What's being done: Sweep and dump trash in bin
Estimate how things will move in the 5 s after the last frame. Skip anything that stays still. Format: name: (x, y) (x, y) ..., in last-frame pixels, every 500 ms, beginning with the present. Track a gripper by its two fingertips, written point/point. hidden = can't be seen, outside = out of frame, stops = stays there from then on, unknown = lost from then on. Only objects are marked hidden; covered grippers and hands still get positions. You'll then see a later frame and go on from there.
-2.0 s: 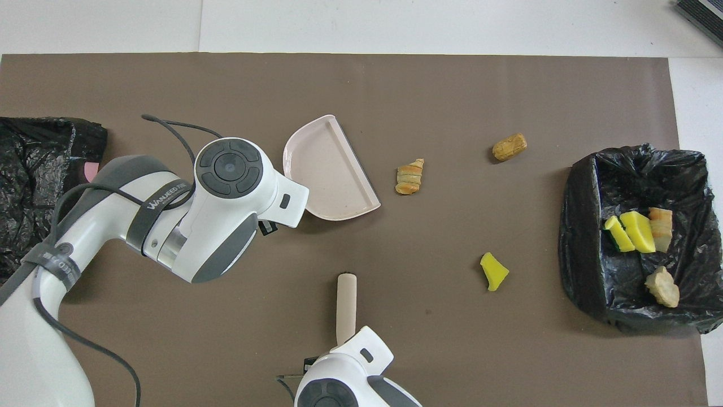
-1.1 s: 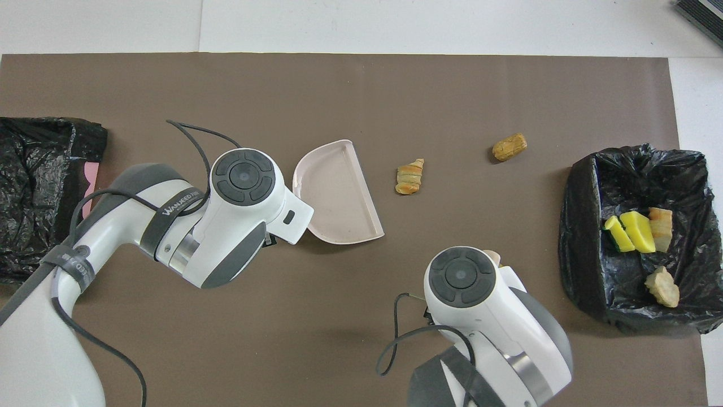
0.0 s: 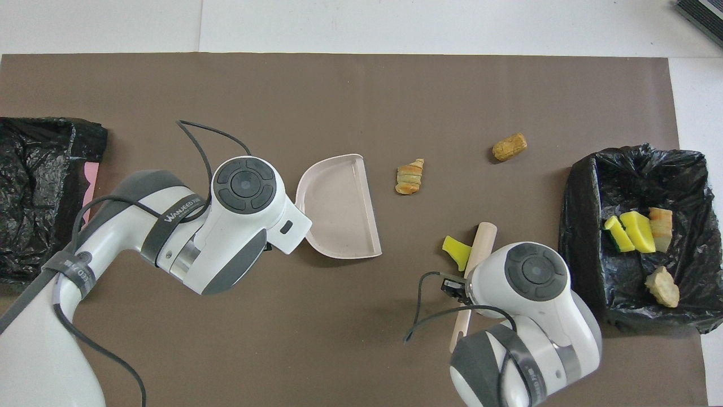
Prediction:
beige dustpan: (328, 209) (327, 210) (325, 210) (325, 203) (325, 202) (325, 201) (325, 201) (325, 201) (325, 201) (302, 193) (212, 172)
beige hand brush: (471, 289) (430, 268) (381, 240) (455, 202) (513, 185) (538, 179) (474, 189) (406, 213) (395, 222) (427, 229) (407, 268)
yellow sponge piece: (456, 251) (416, 231) (320, 202) (311, 194) (311, 193) (312, 192) (312, 192) (309, 193) (307, 198) (286, 194) (198, 173)
striped croissant piece: (409, 176) (409, 176) (409, 176) (409, 176) (409, 176) (409, 176) (402, 182) (364, 204) (342, 215) (316, 211) (229, 192)
brown nugget: (509, 147) (509, 147) (509, 147) hidden (509, 147) (504, 146) (435, 156) (358, 179) (326, 186) (303, 168) (217, 137)
robot's left gripper: (263, 225)/(261, 211) (262, 228)/(260, 213) (262, 229)/(260, 215) (264, 230)/(259, 216) (264, 230)/(259, 217) (265, 229)/(260, 215) (265, 229)/(260, 216) (265, 230)/(260, 217) (265, 229)/(260, 216) (249, 221)/(246, 207) (128, 193)/(125, 177)
robot's right gripper: (475, 300)/(463, 296) (415, 272)/(404, 270) (385, 253)/(373, 253) (466, 210)/(454, 211) (575, 181)/(562, 184) (552, 179)/(541, 183) (477, 191)/(467, 194) (410, 220)/(401, 225) (414, 227)/(404, 231) (464, 228)/(453, 231) (420, 278)/(408, 280)

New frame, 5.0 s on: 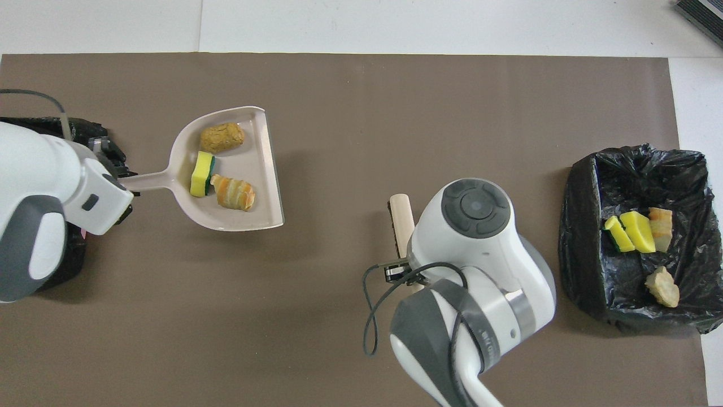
beige dustpan: (216, 172) (89, 175) (24, 177) hidden hidden hidden hidden hidden hidden (115, 160) (236, 152)
beige hand brush: (409, 267) (355, 306) (329, 327) stops
yellow sponge piece: (202, 173) (69, 182) (2, 188) hidden hidden hidden hidden hidden hidden hidden hidden
striped croissant piece: (233, 192) (101, 199) (34, 203) hidden hidden hidden hidden hidden hidden hidden hidden
brown nugget: (221, 137) (84, 141) (15, 142) hidden (1, 198) (0, 196) (0, 194) (0, 193) hidden hidden hidden
robot's left gripper: (131, 193)/(128, 177) outside outside outside outside outside outside outside outside (141, 210)/(127, 201) (267, 201)/(252, 198)
robot's right gripper: (423, 276)/(410, 278) (356, 318)/(344, 318) (329, 344)/(318, 344) (333, 338)/(322, 338) (348, 321)/(308, 320) (380, 282)/(331, 282) (473, 230)/(418, 239) (592, 194)/(534, 196) (629, 190)/(571, 187) (700, 181)/(637, 176) (710, 186)/(647, 177)

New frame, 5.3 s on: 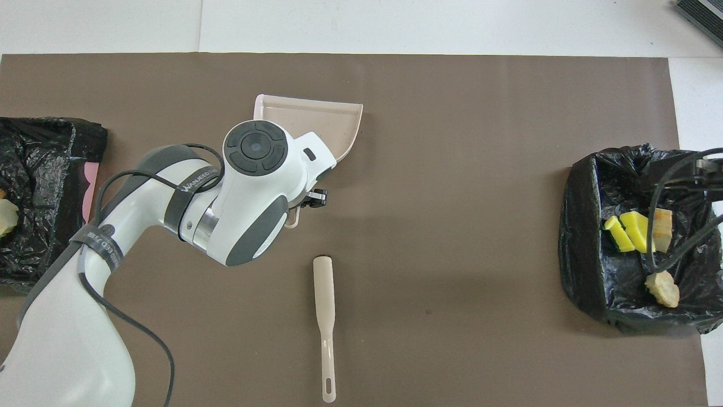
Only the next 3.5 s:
beige dustpan: (304, 147) (322, 152) stops
robot's left gripper: (301, 201)/(287, 199) (335, 205)/(321, 205) (337, 197)/(315, 198) (314, 180)/(269, 177) (232, 177)/(178, 169) (128, 189)/(64, 181) (78, 197)/(9, 190) (80, 193)/(10, 185)

